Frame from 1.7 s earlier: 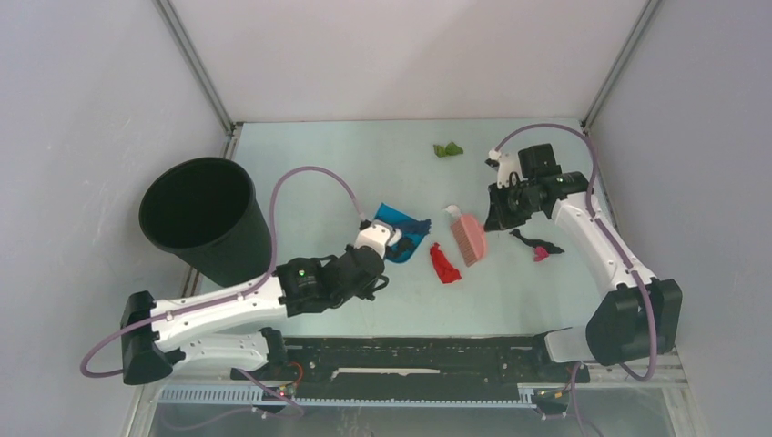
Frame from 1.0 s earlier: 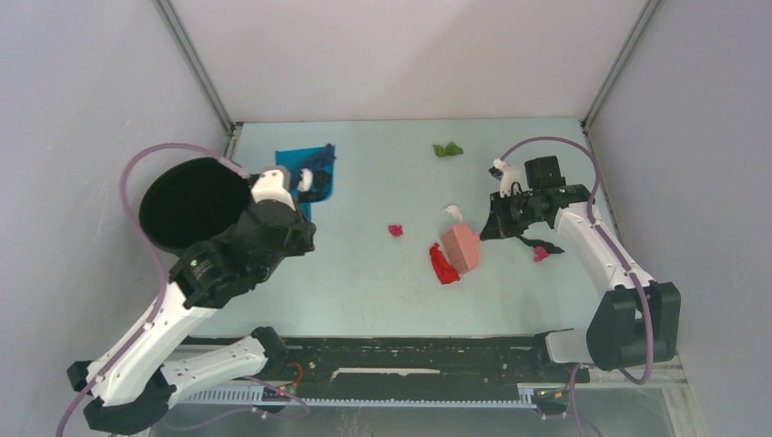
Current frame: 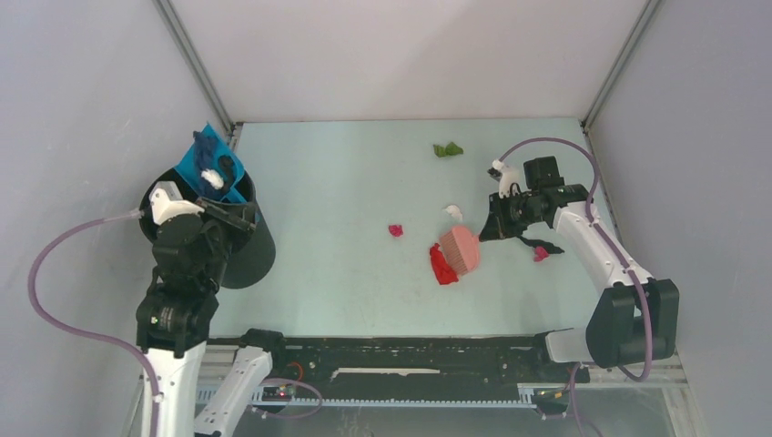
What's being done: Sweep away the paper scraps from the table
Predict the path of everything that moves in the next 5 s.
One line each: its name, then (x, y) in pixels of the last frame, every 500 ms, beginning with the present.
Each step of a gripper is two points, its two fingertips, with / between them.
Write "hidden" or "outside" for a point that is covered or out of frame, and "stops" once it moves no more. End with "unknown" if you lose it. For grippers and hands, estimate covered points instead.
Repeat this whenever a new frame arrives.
blue dustpan: (214, 168) (223, 160) (226, 154) (223, 153) (234, 154) (215, 143) (287, 134) (336, 196) (344, 213) (352, 221) (354, 225)
pink hand brush: (461, 249) (462, 250) (462, 250) (462, 251) (462, 251) (462, 251) (460, 251) (456, 225) (421, 180) hidden hidden
robot's left gripper: (250, 207)/(253, 203) (263, 195)/(264, 191) (263, 177)/(262, 173) (261, 174)/(259, 170) (268, 172)/(265, 168) (257, 163)/(255, 159) (300, 176)/(303, 173) (335, 234)/(340, 235) (322, 241)/(326, 242) (330, 249)/(334, 250) (330, 251)/(335, 252)
robot's right gripper: (482, 237)/(483, 237) (483, 237)/(484, 237) (483, 238)/(484, 238) (483, 239)/(483, 239) (483, 239)/(484, 239) (483, 239)/(484, 239) (482, 239)/(483, 239) (483, 225)/(484, 225) (444, 154)/(444, 154) (460, 91)/(461, 91) (450, 149)/(450, 148)

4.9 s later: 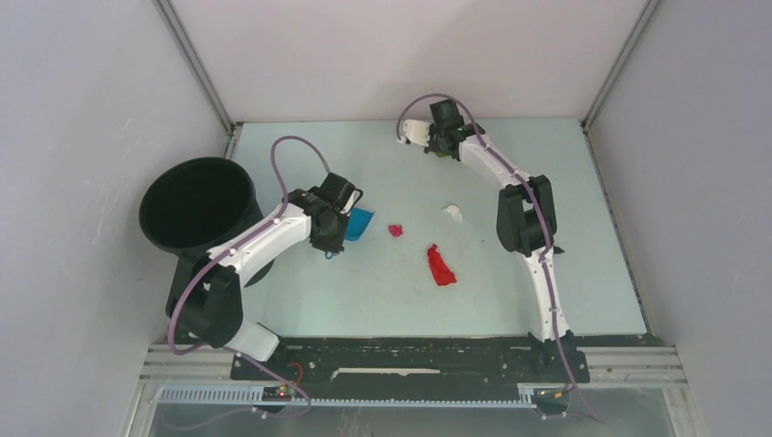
blue dustpan: (353, 225) (354, 225) (355, 226) (355, 227) (374, 235) (403, 265) (421, 275) (413, 277) (397, 276) (380, 275) (390, 269)
pink hand brush: hidden (449, 214) (449, 247) (449, 272) (467, 225) (491, 196) (459, 222) (447, 219) (443, 205) (439, 192) (413, 216)
red paper scrap: (442, 267) (442, 267) (440, 264) (436, 255) (441, 239) (443, 235) (440, 250) (425, 254) (406, 255) (387, 256) hidden
green paper scrap: (448, 151) (437, 206) (432, 228) (432, 227) (433, 215) (433, 212) (422, 218) (420, 221) (421, 223) (422, 224) (419, 235)
white paper scrap: (452, 212) (462, 230) hidden hidden (466, 237) (466, 237) (457, 249) (436, 257) (411, 264) (385, 270) (395, 267)
robot's left gripper: (330, 251)/(335, 252) (332, 252)/(336, 253) (331, 252)/(336, 253) (332, 253)/(336, 254) (346, 255)/(350, 257) (367, 283)/(370, 286) (389, 292)/(392, 295) (399, 288)/(402, 291) (378, 296)/(381, 299) (350, 301)/(354, 302) (362, 284)/(366, 286)
robot's right gripper: (450, 141)/(450, 140) (447, 201)/(447, 200) (472, 207)/(473, 207) (460, 254)/(461, 254) (475, 222)/(475, 221) (499, 192)/(499, 191) (466, 213)/(467, 212) (454, 227)/(454, 227) (468, 189)/(468, 188) (446, 180)/(447, 180) (402, 220)/(403, 220)

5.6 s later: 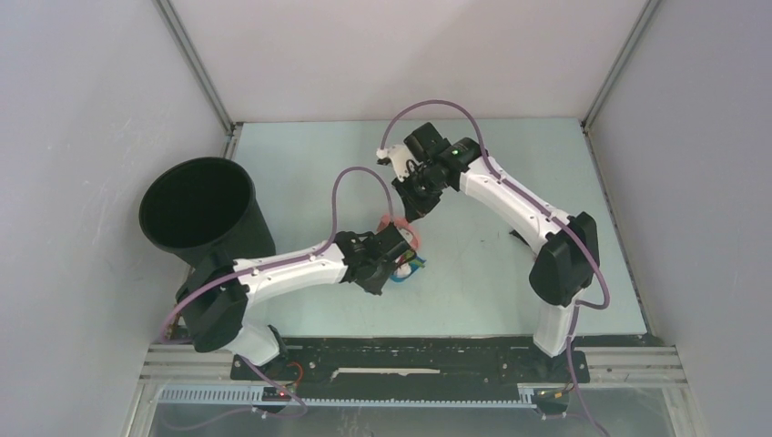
blue dustpan: (403, 267) (411, 261) (432, 257) (440, 267) (434, 285) (433, 279) (434, 265) (437, 262) (416, 221) (360, 170) (286, 154)
pink hand brush: (401, 232) (415, 216) (411, 208) (439, 200) (464, 211) (458, 219) (461, 210) (481, 207) (489, 212) stops
red paper scrap: hidden (410, 252) (430, 249) (441, 262) (439, 274) (439, 272) (440, 264) (443, 260) (419, 216) (359, 167) (282, 156)
green paper scrap: (413, 258) (426, 248) (446, 238) (452, 241) (449, 247) (450, 248) (453, 250) (460, 248) stops
white paper scrap: (404, 269) (414, 262) (434, 258) (443, 272) (439, 285) (437, 283) (439, 276) (442, 272) (421, 228) (368, 175) (296, 162)
robot's left gripper: (371, 283)/(375, 286) (381, 279)/(385, 282) (399, 278)/(403, 280) (414, 282)/(418, 285) (394, 303)/(397, 306) (402, 292)/(405, 295) (404, 290)/(407, 293) (409, 289)/(413, 291) (399, 264)/(403, 266) (339, 197)/(344, 197) (281, 188)/(286, 186)
robot's right gripper: (411, 217)/(412, 217) (423, 207)/(423, 206) (421, 198)/(422, 198) (461, 171)/(462, 171) (476, 207)/(477, 207) (457, 228)/(458, 227) (479, 198)/(479, 198) (505, 200)/(506, 200) (509, 205)/(510, 205) stops

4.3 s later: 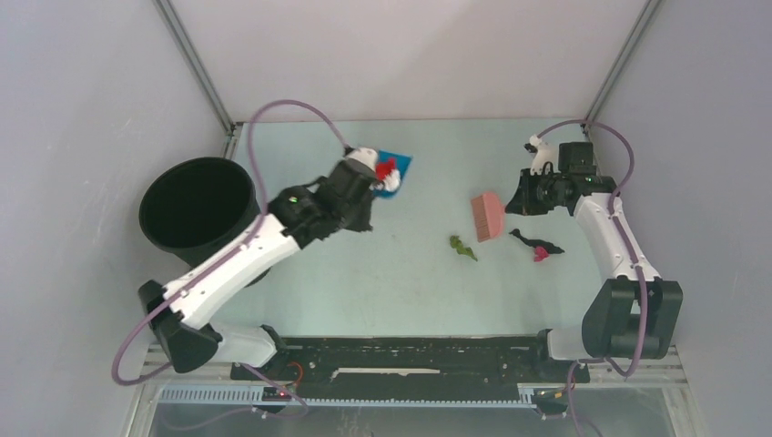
blue dustpan: (385, 175) (311, 159) (237, 143) (209, 152) (211, 149) (205, 137) (271, 120) (378, 218) (408, 262) stops
pink hand brush: (490, 216) (489, 217) (487, 217) (486, 219) (485, 222) (487, 221) (491, 219) (510, 211) (518, 213) stops
red paper scrap: (385, 170) (308, 159) (231, 149) (198, 166) hidden hidden hidden hidden hidden hidden hidden
white paper scrap: (392, 180) (320, 166) (247, 152) (214, 169) hidden hidden hidden hidden hidden hidden hidden
robot's left gripper: (363, 216)/(368, 216) (304, 188)/(309, 187) (262, 190)/(265, 187) (251, 191)/(252, 187) (251, 175)/(248, 173) (244, 161)/(241, 158) (271, 157)/(273, 154) (376, 238)/(379, 240) (372, 284)/(378, 289) (367, 280)/(386, 294) (367, 286)/(383, 296)
robot's right gripper: (509, 209)/(509, 209) (507, 210)/(508, 210) (507, 211)/(508, 211) (508, 211)/(508, 211) (506, 213)/(507, 213) (509, 214)/(509, 214) (508, 213)/(509, 213) (536, 201)/(537, 201) (543, 212)/(544, 212) stops

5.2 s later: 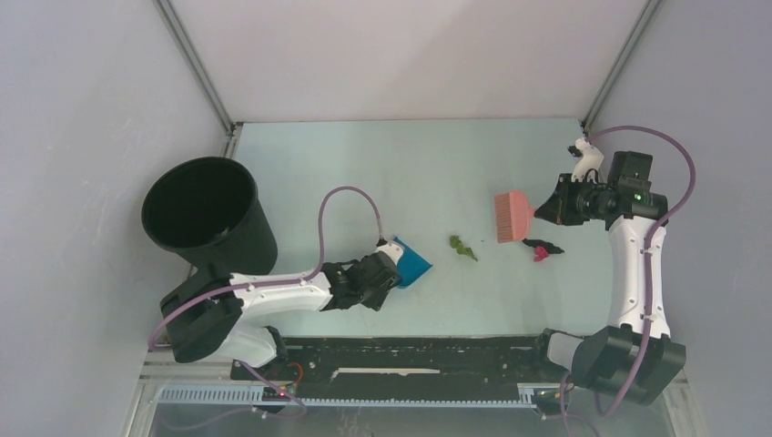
blue dustpan: (407, 263) (403, 262) (402, 250) (396, 263) (409, 269) (409, 269) (410, 246) (400, 244) (390, 249) (394, 252) (403, 264)
pink hand brush: (515, 216) (538, 222) (603, 243) (603, 262) (598, 265) (594, 268) (619, 257) (565, 261) (521, 255) (542, 242) (576, 220)
magenta paper scrap: (540, 254) (540, 254) (540, 254) (540, 254) (540, 254) (540, 254) (540, 254) (534, 254) (497, 256) (482, 254) (482, 254)
long black paper scrap: (537, 243) (537, 243) (537, 243) (537, 243) (537, 243) (537, 243) (537, 243) (534, 241) (522, 235) stops
robot's left gripper: (369, 289)/(381, 296) (377, 277)/(383, 280) (382, 255)/(386, 258) (373, 270)/(377, 273) (376, 294)/(388, 302) (379, 299)/(384, 303) (381, 282)/(385, 284) (371, 282)/(376, 284) (363, 287)/(368, 289) (368, 290)/(373, 292) (369, 297)/(373, 300)
robot's right gripper: (539, 213)/(539, 213) (559, 217)/(560, 217) (625, 238)/(626, 238) (619, 255)/(620, 255) (616, 257)/(616, 257) (611, 261)/(612, 261) (628, 249)/(629, 249) (563, 244)/(563, 244) (511, 236)/(511, 236) (561, 230)/(562, 230) (581, 203)/(582, 202)

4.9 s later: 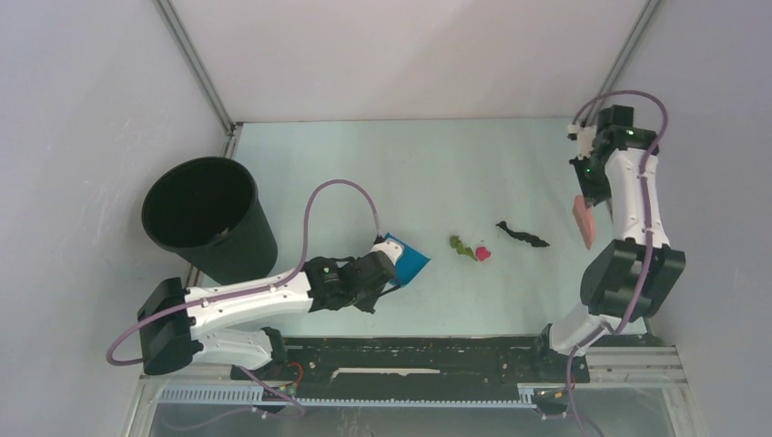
blue dustpan: (402, 261) (416, 283) (428, 290) (443, 288) (443, 283) (439, 278) (438, 278) (430, 297) (441, 291) (448, 282) (439, 266)
pink hand brush: (585, 220) (524, 220) (510, 219) (478, 236) (469, 249) (471, 251) (489, 245) (465, 249) (453, 249) (462, 251) (470, 256)
magenta paper scrap: (482, 254) (482, 254) (482, 254) (476, 259) (453, 277) (436, 287) (436, 286) (426, 302) (435, 297) (440, 291) (439, 284)
long black paper scrap: (522, 235) (505, 235) (483, 239) (478, 247) (460, 266) (446, 272) (447, 264) (441, 285) (449, 280) (448, 278) (440, 269)
robot's left gripper: (370, 295)/(374, 298) (379, 302)/(383, 306) (391, 303)/(394, 307) (405, 301)/(408, 305) (412, 298)/(416, 301) (403, 296)/(406, 299) (403, 294)/(406, 297) (392, 313)/(396, 316) (404, 307)/(407, 310) (413, 302)/(416, 305) (413, 295)/(416, 298)
robot's right gripper: (589, 204)/(590, 204) (520, 207)/(520, 207) (524, 196)/(524, 196) (478, 223)/(479, 222) (462, 241)/(463, 240) (490, 226)/(490, 226) (511, 227)/(512, 227) (477, 231)/(477, 231) (470, 233)/(471, 233) (480, 235)/(481, 235) (491, 240)/(492, 240)

